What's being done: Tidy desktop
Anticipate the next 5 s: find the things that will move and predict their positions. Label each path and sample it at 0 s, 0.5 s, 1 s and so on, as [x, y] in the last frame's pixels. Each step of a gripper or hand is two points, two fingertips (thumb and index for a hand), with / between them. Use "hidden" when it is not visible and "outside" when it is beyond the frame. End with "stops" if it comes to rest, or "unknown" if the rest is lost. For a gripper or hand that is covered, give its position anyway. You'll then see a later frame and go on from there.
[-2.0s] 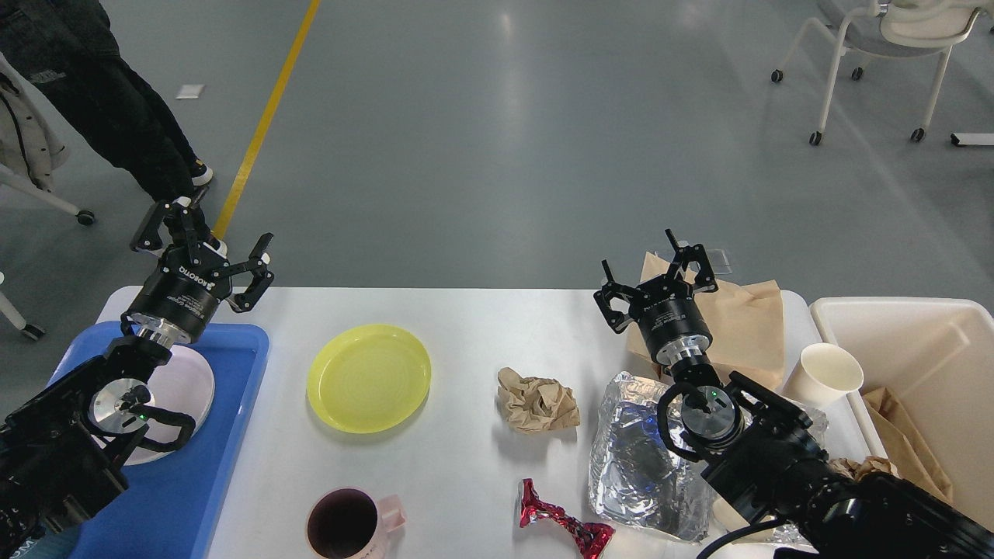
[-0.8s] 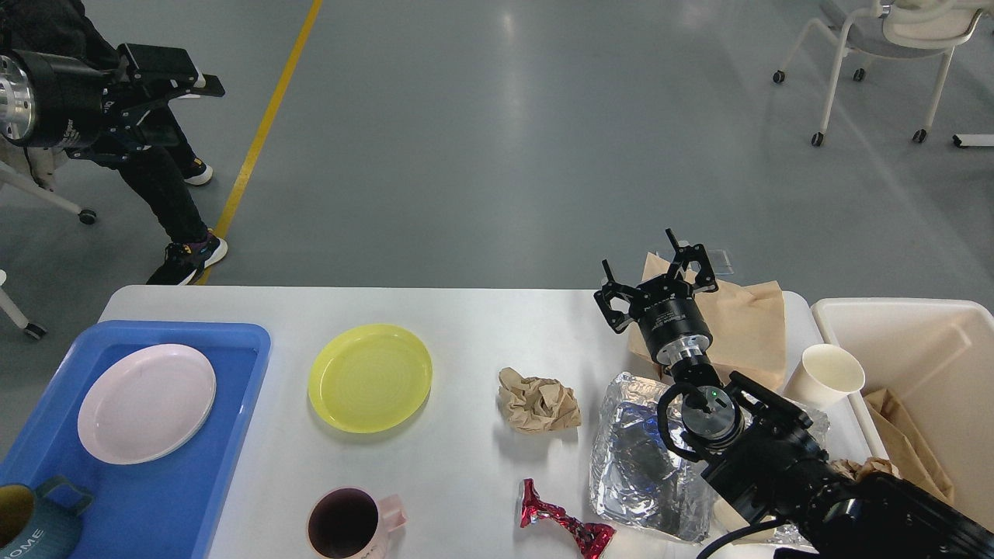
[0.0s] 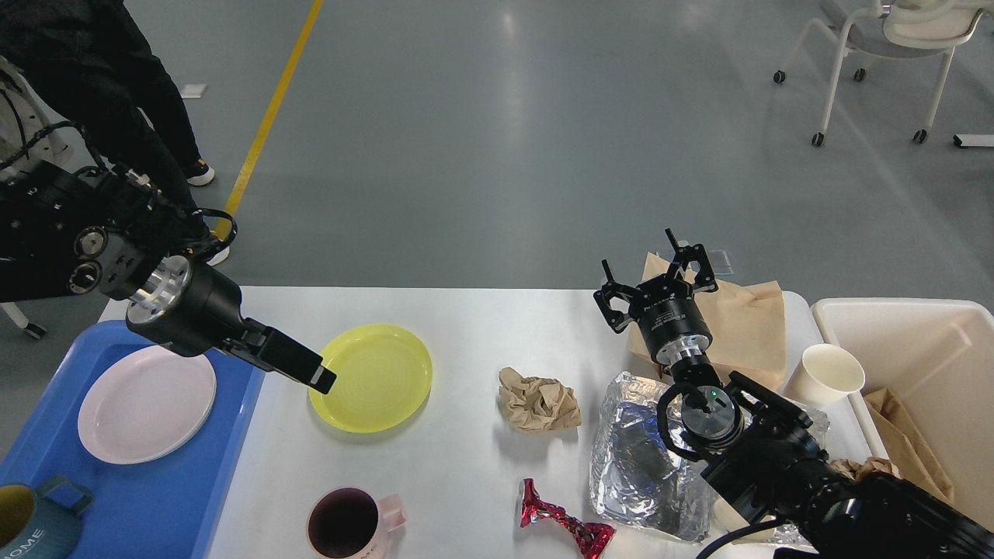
pink mug: [351, 526] [351, 526] [351, 526] [351, 526] [333, 517] [162, 444] [83, 477] [110, 510] [140, 519] stops
person's hand: outside outside outside outside outside outside [126, 57]/[120, 71] [147, 55]/[140, 68] [52, 59]/[42, 67] [115, 67]/[108, 79] [89, 64]/[80, 75]
robot's left gripper: [335, 385]/[284, 364] [311, 472]/[269, 432] [333, 517]/[302, 479] [336, 516]/[324, 502] [317, 487]/[317, 486] [192, 340]/[192, 340] [52, 457]/[52, 457] [93, 488]/[88, 485] [140, 480]/[94, 458] [221, 244]/[169, 226] [294, 337]/[246, 328]

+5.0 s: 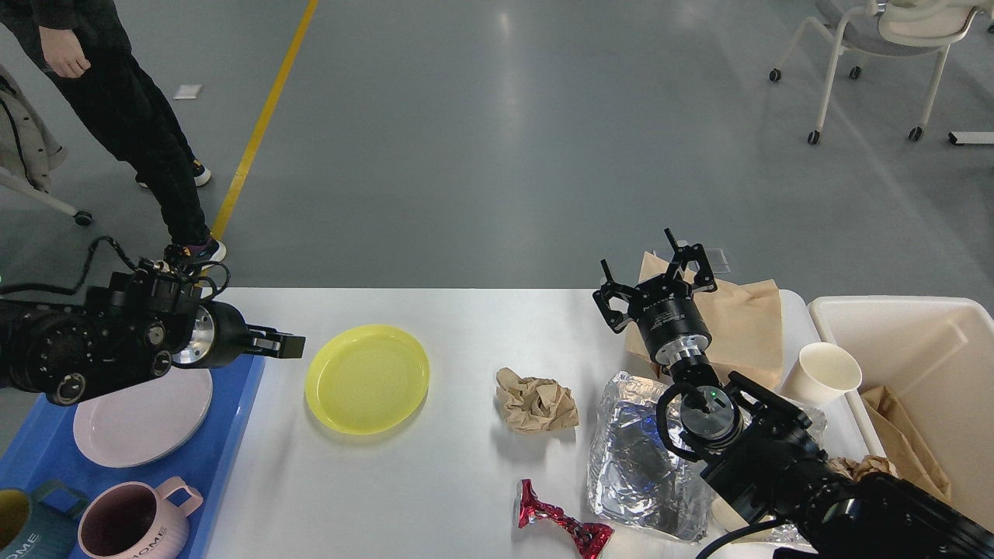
yellow plate: [370, 379] [370, 379] [370, 379] [370, 379] [369, 379] [368, 379] [371, 386] [331, 305] [145, 377] [133, 397] [129, 402]
person's hand: [89, 64]/[79, 75] [105, 64]/[96, 75] [102, 61]/[94, 71] [121, 65]/[113, 75] [127, 97]/[118, 108] [54, 68]/[43, 77] [19, 54]/[11, 62] outside outside outside outside
robot's left gripper: [296, 339]/[248, 330] [317, 369]/[271, 362] [344, 375]/[304, 369] [329, 373]/[293, 367] [322, 374]/[292, 370] [314, 379]/[302, 377] [315, 373]/[315, 373] [266, 280]/[266, 280] [62, 339]/[62, 339] [67, 371]/[67, 371] [74, 382]/[44, 378]

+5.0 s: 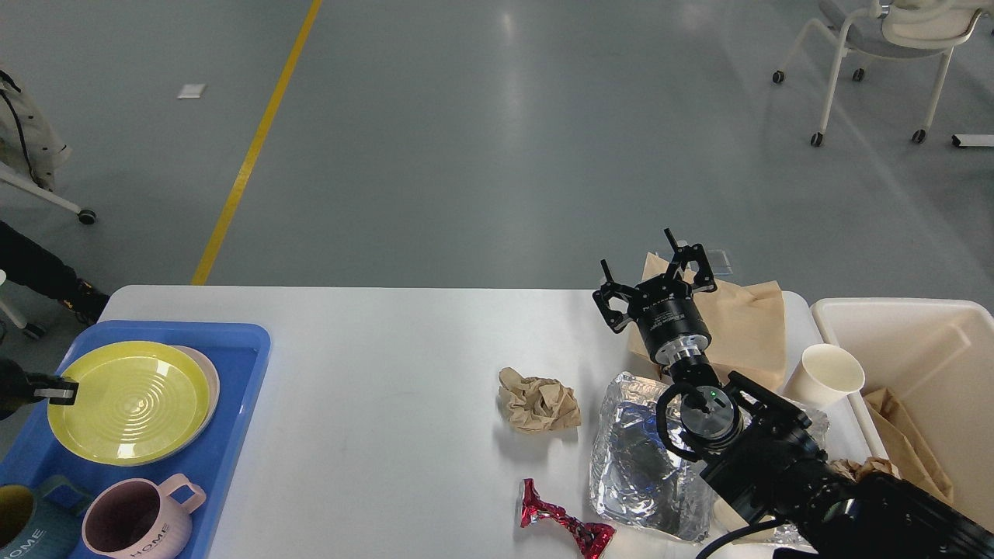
yellow plate: [129, 402] [151, 402] stops
robot's left gripper: [76, 382]/[41, 378] [97, 351]/[38, 351] [134, 0]/[158, 73] [183, 15]/[243, 83] [219, 40]/[280, 98] [255, 183]/[311, 223] [248, 237]/[305, 272] [243, 254]/[302, 288] [248, 259]/[307, 295] stops
robot's right gripper: [663, 228]/[606, 257] [663, 228]/[606, 257] [664, 229]/[607, 257] [664, 229]/[607, 257] [663, 228]/[607, 257] [663, 228]/[607, 257] [664, 229]/[607, 257] [664, 229]/[607, 257] [663, 228]/[607, 257] [665, 229]/[608, 257] outside/[666, 30]

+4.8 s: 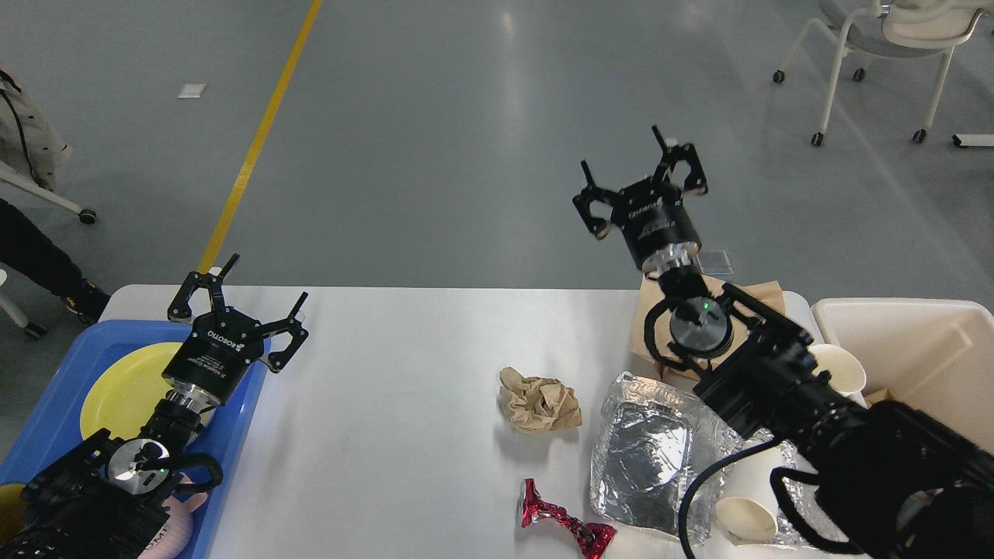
brown paper bag: [707, 325] [707, 325] [704, 324] [705, 324] [707, 325] [707, 325] [707, 325] [707, 325] [707, 325] [706, 329] [686, 336]
robot's right gripper: [654, 115]/[590, 149] outside outside outside/[610, 29] [702, 314]/[795, 301] [729, 352]/[828, 350] [681, 274]/[749, 275] [711, 297]/[773, 316] [729, 319]/[789, 345] [733, 354]/[786, 378] [743, 372]/[743, 372]

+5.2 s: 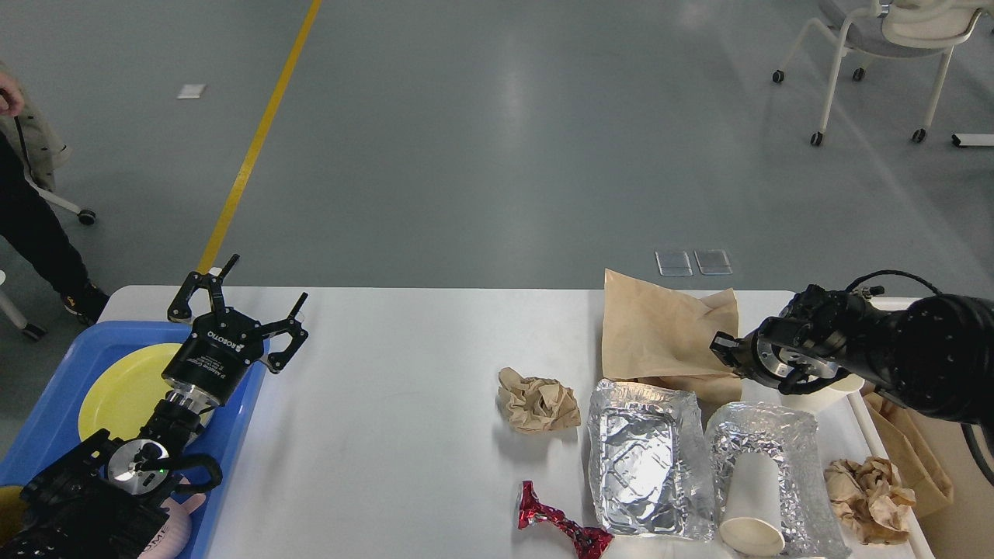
brown paper bag: [671, 337] [662, 334] [625, 341] [637, 362] [637, 362] [637, 362] [636, 362] [625, 364] [654, 317] [824, 139] [942, 270]
crumpled brown paper ball: [539, 401] [539, 401] [539, 401] [539, 402] [539, 402] [539, 402] [539, 402] [531, 411] [518, 435] [514, 449] [514, 449]
person's hand: [6, 106]/[19, 113] [13, 78]/[6, 89] [20, 115]/[11, 130] outside outside outside outside outside outside outside outside
robot's right gripper: [739, 370]/[739, 370] [733, 349]/[733, 349] [725, 232]/[725, 232] [765, 56]/[817, 67] [720, 123]/[805, 151] [638, 306]/[695, 350] [654, 355]/[696, 393] [659, 378]/[659, 378] [674, 274]/[674, 274] [876, 57]/[876, 57] outside

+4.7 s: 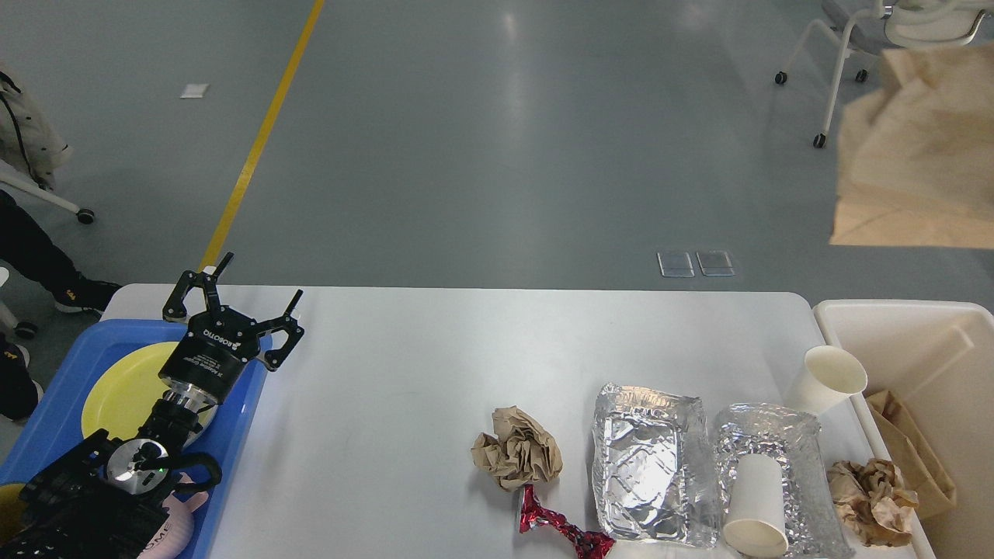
brown paper bag: [929, 151] [951, 354] [943, 449] hidden hidden hidden hidden hidden hidden [966, 453] [966, 458]
aluminum foil tray: [772, 480] [772, 480] [772, 480] [772, 480] [772, 480] [772, 480] [772, 480] [768, 477] [774, 438] [835, 351] [934, 341]
white paper cup: [753, 505] [753, 505] [753, 505] [753, 505] [753, 505] [753, 505] [753, 505] [751, 501] [749, 461] [792, 373] [865, 332]
robot's right gripper: outside outside [938, 374]/outside [802, 188]/[892, 202] [819, 369]/[900, 382] [795, 461]/[867, 468] [786, 464]/[845, 469] [801, 471]/[801, 471] [805, 442]/[805, 442] [883, 307]/[883, 307] outside

